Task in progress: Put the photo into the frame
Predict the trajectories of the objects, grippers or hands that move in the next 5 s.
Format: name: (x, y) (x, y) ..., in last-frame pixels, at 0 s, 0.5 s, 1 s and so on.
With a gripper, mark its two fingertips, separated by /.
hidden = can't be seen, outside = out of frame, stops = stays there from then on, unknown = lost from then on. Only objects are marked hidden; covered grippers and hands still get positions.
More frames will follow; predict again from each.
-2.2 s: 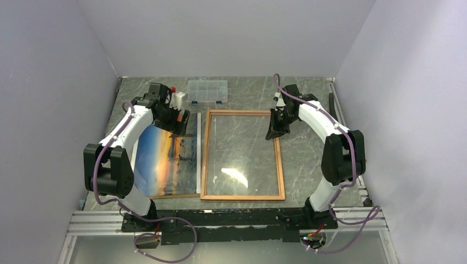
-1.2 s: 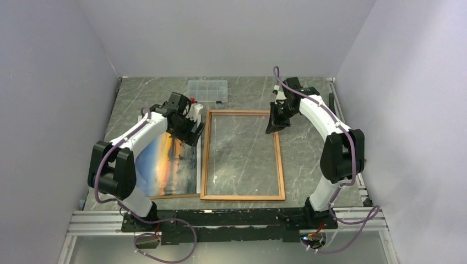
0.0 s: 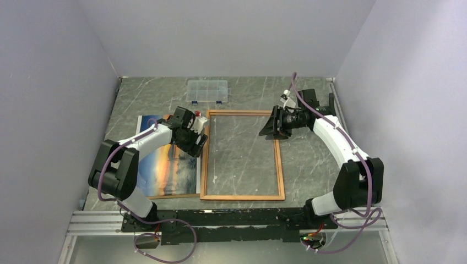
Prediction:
robot's right gripper: (260, 134)/(266, 137) (264, 140)/(264, 140) (261, 132)/(262, 132) (257, 125)/(257, 125) (254, 123)/(254, 124) (254, 129)/(254, 129) (255, 130)/(255, 130) (256, 132)/(256, 132) stops

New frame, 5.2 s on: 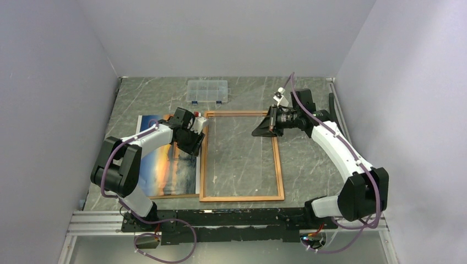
clear plastic pane: (236, 150) (235, 151) (233, 150) (232, 149) (231, 149) (232, 153) (233, 155) (233, 157) stops
robot's right gripper: (252, 134)/(252, 134) (251, 135)/(251, 135) (249, 134)/(249, 134) (246, 132)/(246, 132) (246, 133)/(246, 133) (250, 137)/(250, 137) (253, 141)/(253, 141) (254, 145)/(254, 145) (255, 150)/(255, 150) (255, 149)/(256, 150) (252, 147)/(262, 154)

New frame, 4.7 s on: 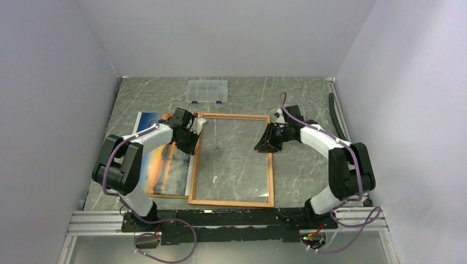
robot's right gripper: (255, 149)/(258, 151) (253, 147)/(265, 154) (253, 146)/(266, 153) (250, 144)/(262, 151) (246, 137)/(249, 139) (244, 137)/(245, 138) (245, 139)/(245, 139) (245, 140)/(245, 141) (249, 146)/(249, 146) (249, 148)/(252, 150) (248, 147)/(261, 155)

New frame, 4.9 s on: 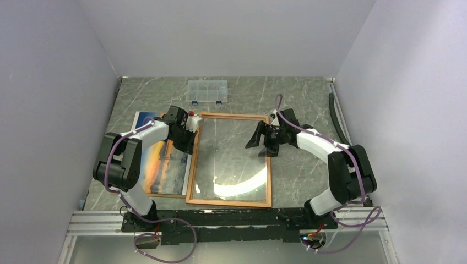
wooden picture frame: (231, 159) (231, 159) (231, 159) (237, 159) (240, 158) (240, 158) (240, 158) (240, 158) (244, 158) stops
clear plastic pane: (231, 159) (231, 159) (231, 159) (237, 159) (240, 158) (240, 158) (240, 158) (240, 158) (244, 158) stops
robot's left gripper: (192, 153)/(192, 153) (192, 153)/(192, 153) (193, 153)/(193, 153) (199, 153)/(199, 153) (169, 121)/(181, 124) (101, 148)/(122, 146) (100, 158)/(120, 154) (108, 161)/(123, 158) (124, 157)/(132, 157) (125, 144)/(137, 145) (122, 150)/(133, 150)
robot's right gripper: (247, 147)/(259, 154) (255, 149)/(271, 155) (259, 149)/(276, 155) (265, 141)/(278, 149) (226, 132)/(242, 135) (176, 155)/(194, 153) (178, 161)/(195, 159) (180, 160)/(197, 157) (187, 156)/(204, 155) (188, 154)/(205, 153) (188, 150)/(205, 151)

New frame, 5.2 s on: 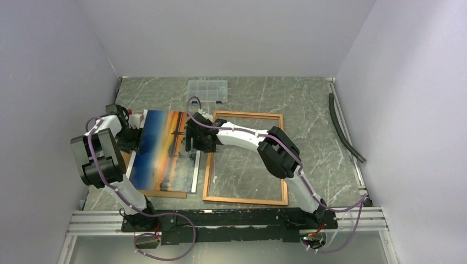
sunset photo: (166, 150) (166, 151) (166, 151) (168, 147) (188, 129) (245, 116) (250, 139) (241, 157) (243, 159) (244, 157) (244, 155)
robot's left gripper: (129, 152)/(139, 153) (133, 152)/(141, 153) (133, 152)/(141, 153) (132, 152)/(143, 154) (122, 136)/(142, 138) (123, 138)/(143, 140) (124, 140)/(143, 142) (125, 142)/(144, 143) (125, 143)/(145, 144) (125, 145)/(145, 146) (121, 147)/(141, 147)
robot's right gripper: (188, 150)/(205, 151) (185, 148)/(200, 152) (180, 151)/(193, 156) (186, 148)/(186, 148) (205, 130)/(205, 130) (264, 124)/(265, 124) (226, 150)/(226, 150) (213, 165)/(213, 165) (217, 168)/(217, 168) (218, 161)/(218, 161) (219, 160)/(219, 160)

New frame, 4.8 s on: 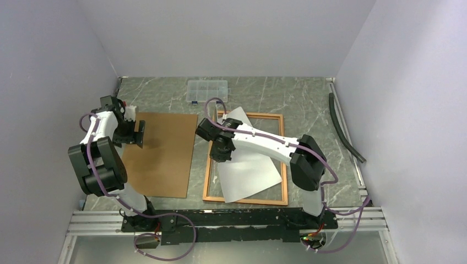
robot's left gripper: (122, 146)/(142, 147) (122, 146)/(142, 147) (121, 144)/(141, 144) (122, 145)/(142, 145) (122, 145)/(142, 145) (123, 145)/(142, 145) (122, 144)/(142, 144) (119, 141)/(139, 141) (104, 141)/(124, 141) (103, 151)/(116, 151) (111, 153)/(123, 153)
robot's right gripper: (219, 160)/(219, 160) (219, 158)/(219, 158) (217, 144)/(217, 144) (226, 149)/(226, 149) (226, 154)/(226, 154) (227, 154)/(227, 154) (223, 154)/(231, 155) (215, 155)/(232, 154) (190, 149)/(209, 149) (181, 153)/(199, 155) (180, 150)/(197, 154)

